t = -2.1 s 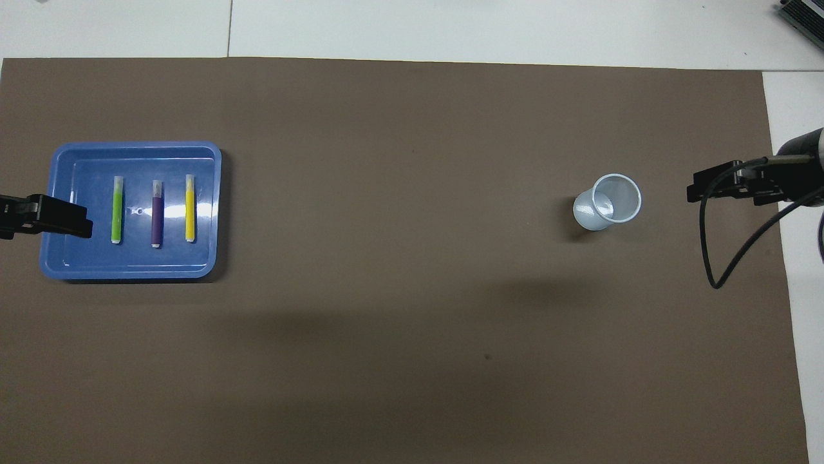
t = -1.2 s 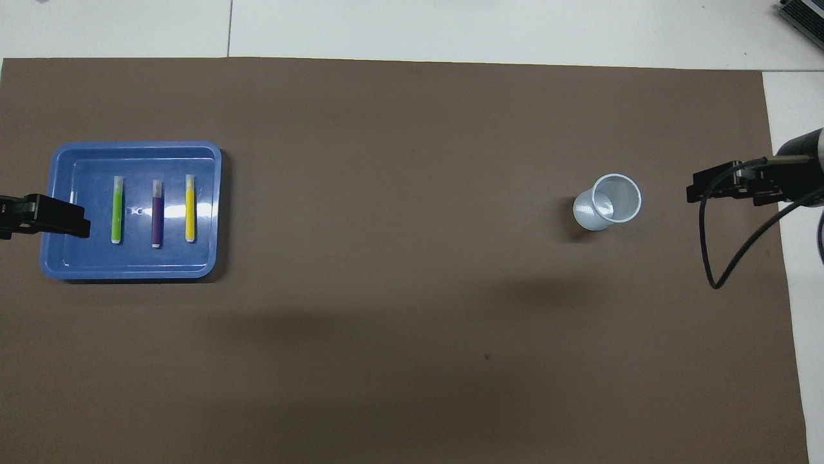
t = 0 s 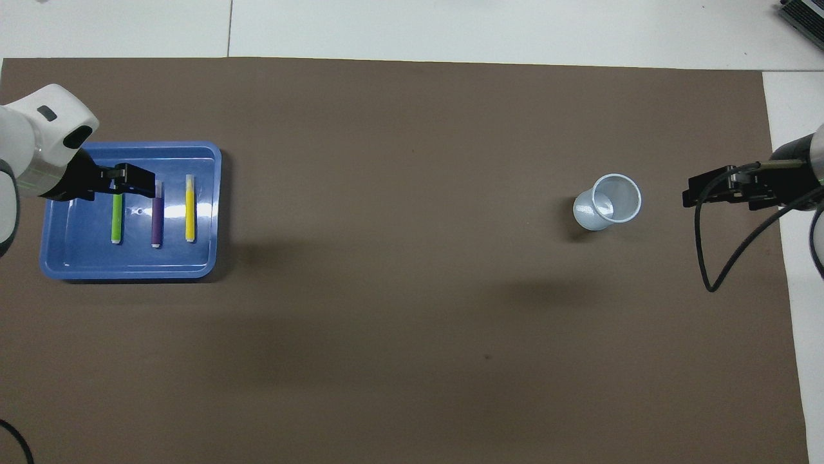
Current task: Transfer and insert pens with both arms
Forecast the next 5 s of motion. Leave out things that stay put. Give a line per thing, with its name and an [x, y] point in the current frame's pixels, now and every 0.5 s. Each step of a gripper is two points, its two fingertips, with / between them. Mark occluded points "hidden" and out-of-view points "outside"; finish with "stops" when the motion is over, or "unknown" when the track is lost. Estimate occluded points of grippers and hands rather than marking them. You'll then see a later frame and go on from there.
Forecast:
yellow pen: [191, 209] [191, 209] [191, 209] [191, 209] [191, 209] [191, 209] [190, 206] [186, 199] [187, 185] [208, 182] [271, 186]
robot's left gripper: [148, 191]/[89, 194] [181, 180]/[130, 184] [194, 192]/[148, 197] [210, 201]/[167, 208] [208, 202]/[173, 207] [205, 201]/[178, 205] [196, 202]/[188, 203] [187, 193]/[179, 194] [190, 180]/[182, 183] [223, 171]/[217, 177] [280, 178]/[275, 186]
robot's right gripper: [750, 202]/[688, 199] [742, 224]/[681, 221] [732, 244]/[673, 242] [733, 246]/[673, 244] [733, 246]/[673, 244] [732, 246]/[673, 244] [738, 247]/[678, 243] [737, 246]/[677, 244] [726, 247]/[667, 249] [661, 241]/[615, 238] [590, 216]/[551, 206]

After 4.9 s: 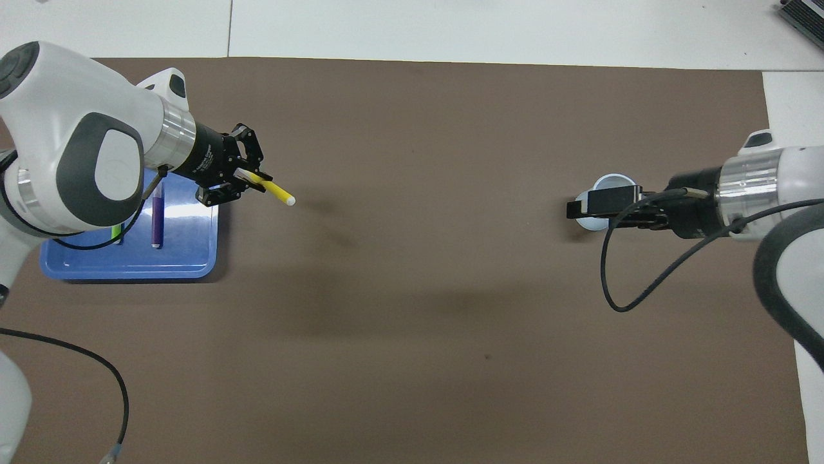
yellow pen: [265, 186] [322, 189] [410, 200] [449, 197] [456, 193] [462, 193] [466, 193] [469, 193] [472, 191] [471, 188] [469, 182]
robot's left gripper: [273, 177]/[269, 185] [341, 183]/[339, 192] [397, 193]/[397, 202] [443, 197]/[444, 207] [448, 186]/[450, 196] [453, 192]/[455, 202] [454, 189]/[456, 199] [456, 189]/[458, 199] [461, 186]/[463, 195] [459, 184]/[461, 193] [460, 176]/[462, 186]
robot's right gripper: [600, 219]/[561, 209] [521, 201]/[480, 186] [494, 198]/[456, 182] [484, 192]/[449, 177] [485, 194]/[454, 180] [502, 189]/[472, 177] [536, 190]/[506, 183] [527, 171]/[498, 163] [512, 171]/[483, 165] [508, 171]/[483, 166] [501, 172]/[480, 168]

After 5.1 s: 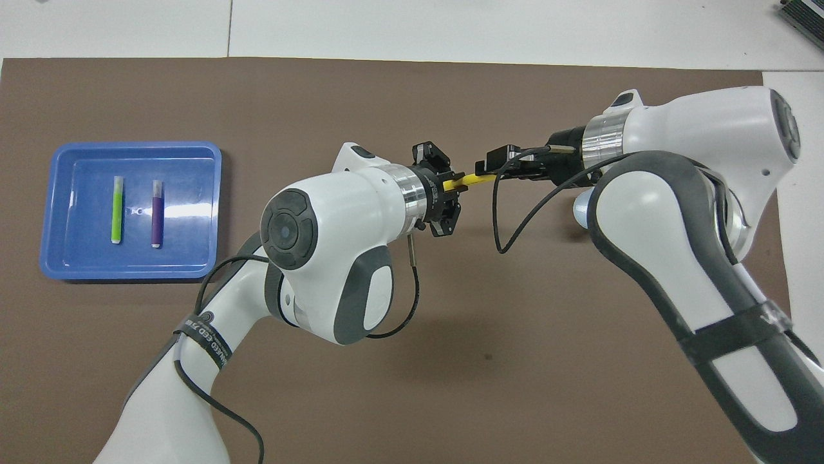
yellow pen: [469, 180] [469, 180] [469, 180] [469, 178] [470, 175] [472, 173] [517, 182] [579, 192] [626, 193] [634, 184] [630, 181]
robot's left gripper: [460, 175]/[462, 185] [458, 175]/[460, 185] [458, 174]/[461, 184] [459, 173]/[461, 182] [459, 171]/[462, 181] [461, 170]/[467, 193] [417, 170]/[418, 193] [328, 135]/[325, 182] [242, 148]/[215, 194] [189, 182]/[139, 196] [171, 187]/[120, 190]
robot's right gripper: [498, 173]/[478, 169] [496, 173]/[479, 170] [493, 172]/[480, 170] [488, 170]/[479, 168] [488, 168]/[480, 167] [494, 165]/[486, 164] [555, 173]/[547, 173] [630, 183]/[620, 184] [653, 180]/[643, 182] [657, 170]/[647, 171] [648, 172]/[623, 174]

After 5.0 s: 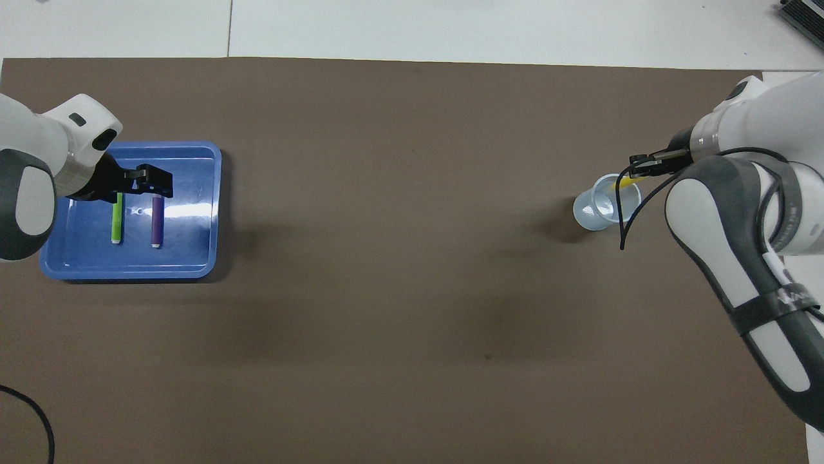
yellow pen: [630, 180] [624, 197] [606, 204] stops
purple pen: [157, 214] [157, 214] [157, 214] [157, 214] [159, 214] [158, 205] [177, 187] [230, 181] [290, 172] [367, 168] [454, 183]
robot's left gripper: [172, 187]/[121, 190] [160, 194]/[113, 196] [169, 199]/[129, 201] [173, 206]/[140, 207] [165, 208]/[155, 208] [155, 200]/[147, 200] [182, 182]/[174, 186] [245, 172]/[240, 180] [316, 157]/[318, 166] [396, 174]/[398, 183] [447, 185]/[450, 195]
robot's right gripper: [649, 172]/[623, 174] [696, 166]/[642, 171] [742, 182]/[681, 188] [737, 188]/[676, 196] [737, 190]/[675, 198] [738, 194]/[677, 201] [737, 196]/[676, 203] [693, 204]/[641, 207] [619, 180]/[579, 169] [531, 173]/[489, 162] [522, 171]/[481, 158]

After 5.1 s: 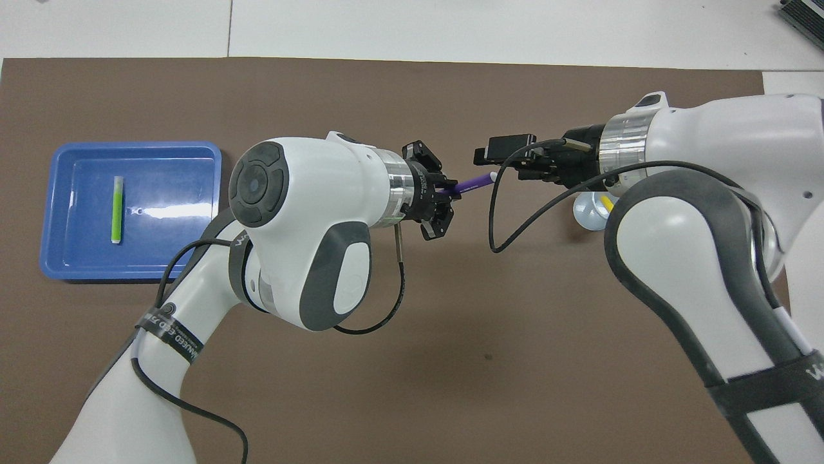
purple pen: [469, 186] [478, 187] [473, 176] [473, 171] [476, 170] [478, 171] [482, 166] [513, 168] [568, 174] [611, 174] [639, 173]
robot's left gripper: [452, 184]/[454, 194] [464, 179]/[467, 189] [462, 171]/[465, 181] [463, 166]/[466, 176] [469, 166]/[472, 177] [470, 166]/[473, 176] [470, 162]/[479, 194] [430, 174]/[435, 211] [356, 157]/[355, 194] [299, 134]/[300, 191] [250, 122]/[247, 181]
robot's right gripper: [519, 172]/[479, 158] [508, 172]/[476, 162] [503, 171]/[479, 163] [500, 169]/[482, 164] [496, 165]/[485, 161] [496, 164]/[487, 161] [507, 151]/[499, 148] [530, 153]/[521, 151] [594, 159]/[583, 159] [649, 153]/[638, 154] [657, 157]/[646, 158]

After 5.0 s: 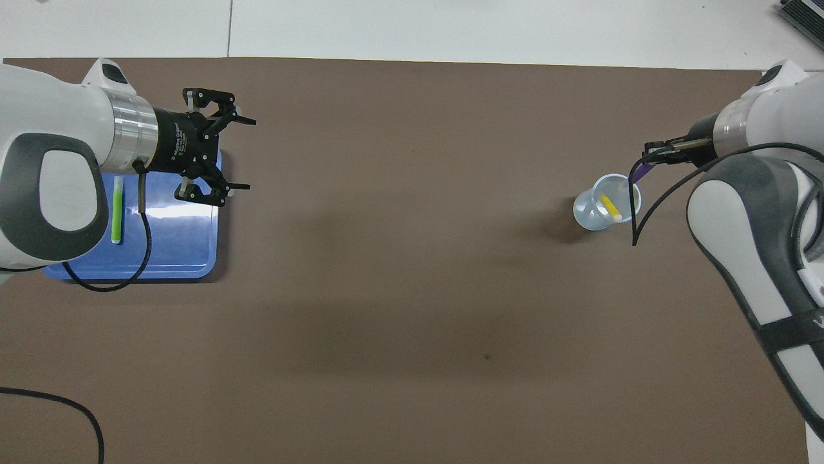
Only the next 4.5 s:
purple pen: [640, 173] [626, 178] [609, 194] [604, 206] stops
green pen: [117, 210] [117, 210] [117, 210] [117, 210] [117, 210] [117, 210] [117, 210] [118, 210] [124, 207] [142, 181]
robot's left gripper: [250, 122]/[246, 181] [197, 122]/[181, 177] [179, 144]/[142, 182] [143, 185]/[90, 196] [143, 200]/[93, 201] [131, 209]/[86, 206] [138, 211]/[98, 208] [136, 211]/[111, 209] [127, 209]/[118, 209] [145, 174]/[138, 179]
robot's right gripper: [657, 157]/[646, 158] [644, 158]/[634, 158] [650, 160]/[619, 162] [706, 161]/[649, 166] [740, 187]/[679, 194] [735, 191]/[674, 199] [737, 192]/[676, 200] [743, 197]/[682, 205] [744, 198]/[684, 210] [743, 211]/[683, 223]

